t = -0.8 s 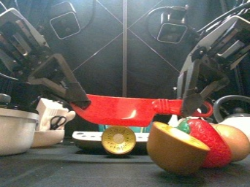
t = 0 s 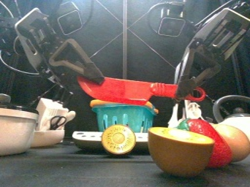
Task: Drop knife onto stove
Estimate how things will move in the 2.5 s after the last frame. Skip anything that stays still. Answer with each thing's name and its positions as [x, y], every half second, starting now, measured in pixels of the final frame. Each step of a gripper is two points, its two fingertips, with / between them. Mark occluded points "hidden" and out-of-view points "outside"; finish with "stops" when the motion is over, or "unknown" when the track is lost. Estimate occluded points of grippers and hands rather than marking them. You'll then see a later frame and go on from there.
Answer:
red toy knife: [137, 91] [141, 91] [134, 114] [134, 118] [135, 121] [136, 125]
left gripper: [102, 82]/[99, 82] [89, 56]/[90, 65] [77, 41]/[80, 50] [75, 45]/[78, 54] [73, 49]/[76, 57] [71, 52]/[73, 60]
right gripper: [180, 98]/[177, 97] [182, 96]/[179, 95] [164, 116]/[163, 113] [162, 119]/[161, 117] [160, 123]/[159, 121] [158, 126]/[157, 124]

